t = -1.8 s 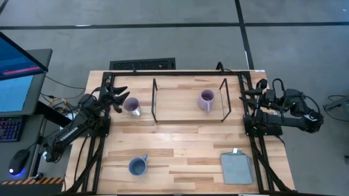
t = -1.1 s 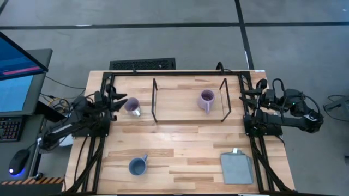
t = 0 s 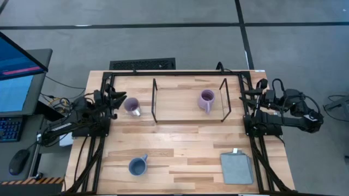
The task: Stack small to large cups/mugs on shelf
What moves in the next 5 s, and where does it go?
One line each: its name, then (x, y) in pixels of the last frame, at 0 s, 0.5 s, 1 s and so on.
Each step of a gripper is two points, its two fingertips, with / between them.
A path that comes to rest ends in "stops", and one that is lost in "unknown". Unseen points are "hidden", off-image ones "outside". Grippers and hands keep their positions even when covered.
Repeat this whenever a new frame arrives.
robot's left gripper: (126, 92)/(127, 95) (125, 90)/(125, 93) (134, 87)/(135, 90) (129, 89)/(131, 91) (134, 98)/(137, 100) (139, 105)/(141, 107) (143, 113)/(145, 115) (143, 113)/(145, 115) (140, 107)/(142, 108) (139, 111)/(141, 112) (136, 117)/(138, 118)

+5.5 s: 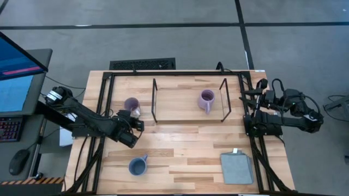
robot's left gripper: (136, 118)/(139, 118) (137, 118)/(140, 118) (140, 118)/(147, 120) (139, 117)/(147, 117) (135, 117)/(143, 116) (133, 116)/(140, 114) (129, 118)/(136, 116) (129, 118)/(136, 117) (130, 117)/(137, 117) stops

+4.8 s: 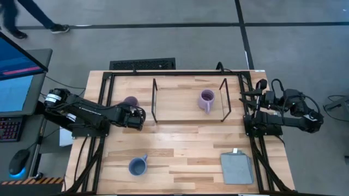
small purple mug with white handle: (131, 105) (131, 105) (131, 105) (131, 105) (132, 103) (133, 101) (135, 94) (142, 89) (152, 85) (164, 85) (175, 89)
robot's left gripper: (130, 115)/(138, 114) (131, 115)/(137, 114) (133, 113)/(135, 113) (133, 113)/(135, 113) (133, 113)/(135, 113) (133, 110)/(135, 110) (135, 104)/(136, 105) (142, 99)/(143, 99) (153, 93)/(154, 94) (162, 95)/(163, 95) (172, 97)/(173, 98)

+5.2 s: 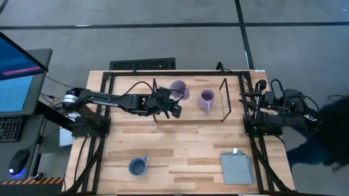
small purple mug with white handle: (179, 91) (184, 93) (186, 94) (186, 95) (186, 96) (185, 97) (185, 96) (186, 99) stops
robot's left gripper: (177, 99)/(178, 100) (186, 101)/(188, 102) (184, 103)/(185, 103) (182, 103)/(184, 104) (185, 105)/(186, 106) (184, 104)/(186, 105) (184, 104)/(186, 105) (185, 106)/(187, 107) stops

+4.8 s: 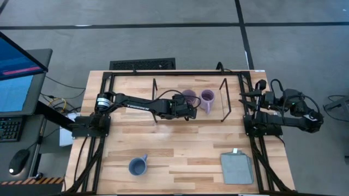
robot's left gripper: (185, 107)/(188, 108) (187, 108)/(190, 109) (188, 108)/(192, 110) (189, 109)/(193, 110) (189, 109)/(193, 111) (191, 109)/(195, 111) (189, 110)/(192, 111) (189, 112)/(193, 113) (189, 114)/(192, 115) (190, 126)/(193, 129) (186, 119)/(189, 123)

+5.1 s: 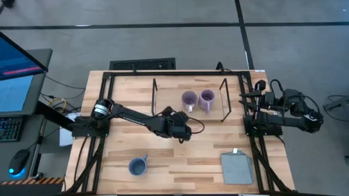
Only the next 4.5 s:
robot's left gripper: (182, 116)/(185, 119) (168, 106)/(171, 109) (162, 107)/(164, 110) (161, 112)/(163, 115) (155, 110)/(157, 113) (149, 128)/(148, 132) (143, 141)/(141, 144) (137, 144)/(134, 147) (131, 147)/(128, 149) (133, 142)/(130, 144)

